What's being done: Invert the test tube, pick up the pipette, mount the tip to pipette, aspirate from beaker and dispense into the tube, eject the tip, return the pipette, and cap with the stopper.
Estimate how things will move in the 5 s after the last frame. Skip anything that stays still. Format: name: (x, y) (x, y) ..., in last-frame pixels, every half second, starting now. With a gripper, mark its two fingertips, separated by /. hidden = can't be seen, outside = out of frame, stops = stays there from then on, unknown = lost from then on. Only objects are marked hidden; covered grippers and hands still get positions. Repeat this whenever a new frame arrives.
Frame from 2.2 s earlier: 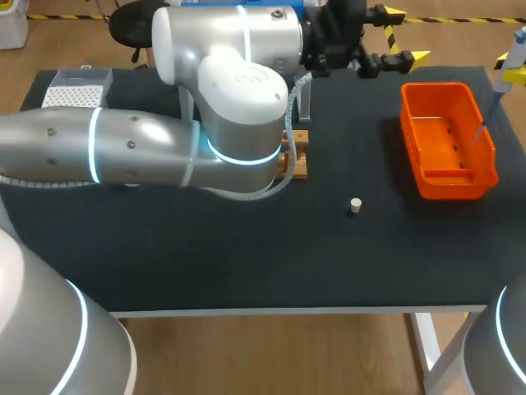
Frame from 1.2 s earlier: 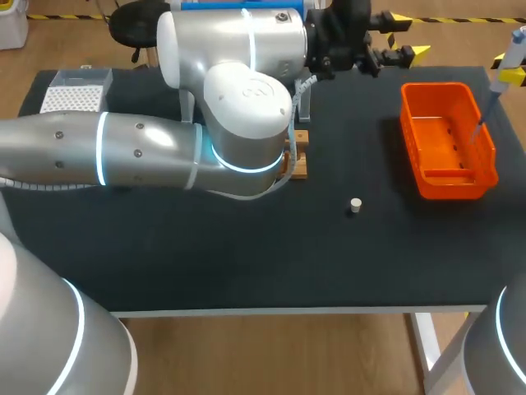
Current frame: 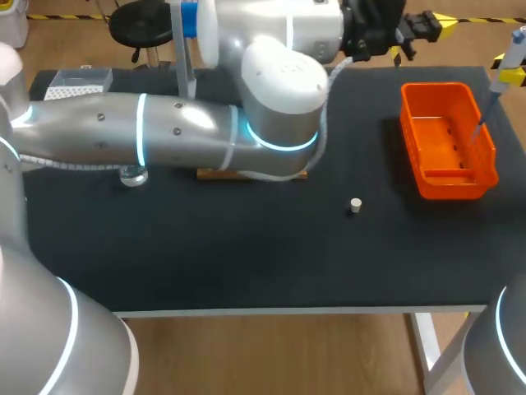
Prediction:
robot's left gripper: (458, 23)/(458, 23) (498, 19)/(498, 19) (517, 19)/(517, 19) (524, 19)/(524, 19) outside outside outside outside (524, 41)/(524, 41) outside outside/(524, 14)

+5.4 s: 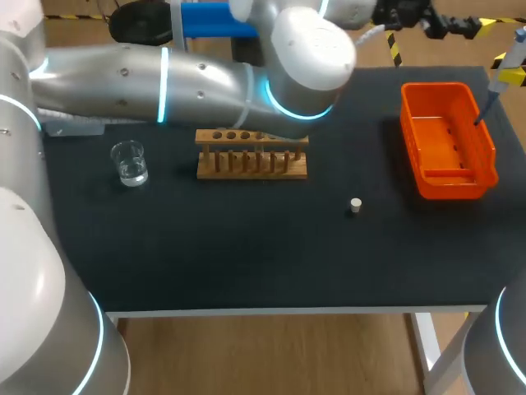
grey and blue pipette: (505, 73) (505, 73) (505, 73) (505, 73) (505, 73) (505, 73) (505, 73) (505, 73) (505, 73) (497, 77) (465, 87)
robot's left gripper: outside/(495, 20) (431, 4)/(451, 37) (389, 36)/(409, 69) (355, 58)/(372, 90) (327, 70)/(343, 103) (303, 83)/(319, 115) (293, 87)/(307, 119) (289, 91)/(303, 121) stops
robot's right gripper: (496, 73)/(491, 65) (496, 73)/(491, 65) (496, 73)/(491, 65) (496, 73)/(491, 65) (496, 73)/(491, 65) (496, 73)/(491, 65) (496, 73)/(491, 65) (496, 73)/(491, 65) (496, 73)/(491, 65) (494, 80)/(488, 71) (451, 106)/(444, 98)

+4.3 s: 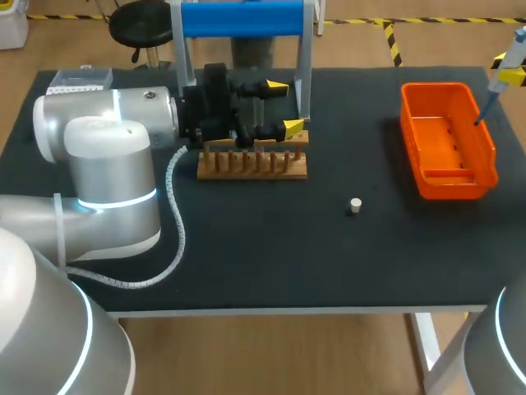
grey and blue pipette: (505, 73) (484, 81) (437, 96) (391, 111) (348, 122) (322, 121) (297, 120) (290, 118) stops
robot's left gripper: (289, 90)/(303, 121) (289, 91)/(303, 121) (289, 90)/(303, 121) (289, 90)/(303, 121) (289, 90)/(303, 121) (289, 90)/(303, 121) (289, 90)/(303, 121) (290, 91)/(302, 119) (293, 100)/(297, 108) stops
robot's right gripper: (496, 73)/(491, 65) (472, 90)/(465, 82) (419, 121)/(413, 112) (370, 132)/(365, 123) (330, 136)/(325, 127) (300, 133)/(296, 124) (282, 132)/(278, 123) (273, 129)/(270, 120) (273, 130)/(270, 122) (277, 136)/(270, 118) (327, 123)/(319, 93)

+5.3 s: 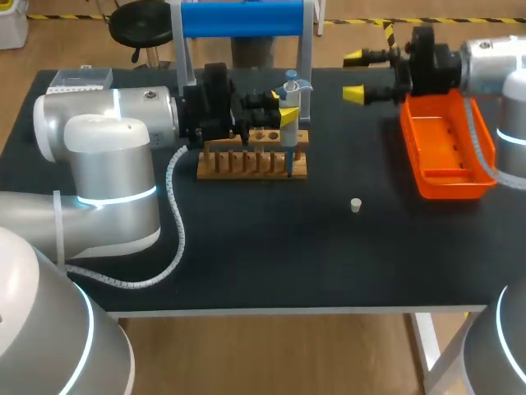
grey and blue pipette: (290, 120) (290, 120) (290, 120) (290, 120) (290, 120) (288, 120) (237, 107) (190, 81) (177, 58) (184, 45) (194, 41)
robot's left gripper: (294, 101)/(298, 109) (294, 101)/(298, 109) (294, 101)/(298, 109) (294, 101)/(298, 109) (294, 101)/(298, 109) (293, 101)/(297, 109) (240, 90)/(247, 97) (186, 65)/(194, 71) (173, 39)/(181, 44) (181, 27)/(191, 31) (190, 21)/(200, 24)
robot's right gripper: (340, 90)/(339, 63) (313, 48)/(320, 22) (289, 41)/(298, 18) (276, 36)/(287, 13) stops

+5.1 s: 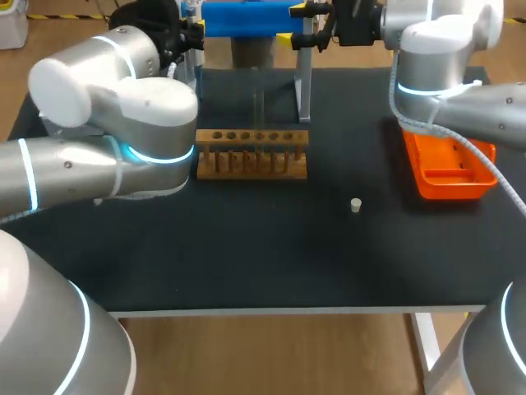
grey and blue pipette: (196, 40) (200, 33) (200, 26) (203, 21) (201, 25) (200, 35) stops
robot's left gripper: (192, 21)/(201, 23) (194, 16)/(204, 17) (194, 10)/(205, 12) (196, 11)/(206, 12) (197, 14)/(207, 15) (197, 18)/(207, 19) (188, 14)/(219, 16) (190, 7)/(229, 13) (206, 17)/(240, 34) (220, 43)/(241, 73) (234, 70)/(244, 99)

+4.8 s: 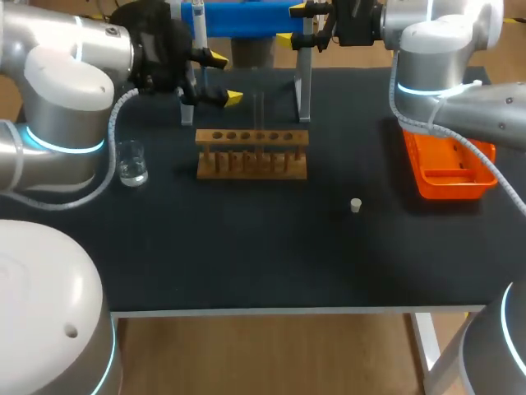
robot's left gripper: (228, 64)/(241, 94) (241, 78)/(250, 104) (256, 93)/(266, 120) (262, 93)/(272, 120) (266, 99)/(276, 127) (270, 102)/(278, 129) stops
robot's right gripper: (275, 37)/(286, 14) (275, 37)/(286, 14) (275, 37)/(286, 14) (275, 37)/(286, 14) (275, 37)/(286, 14) (275, 37)/(286, 14) (275, 37)/(286, 14) (275, 37)/(286, 14) (303, 53)/(317, 26) (350, 104)/(364, 75) (381, 165)/(394, 135)

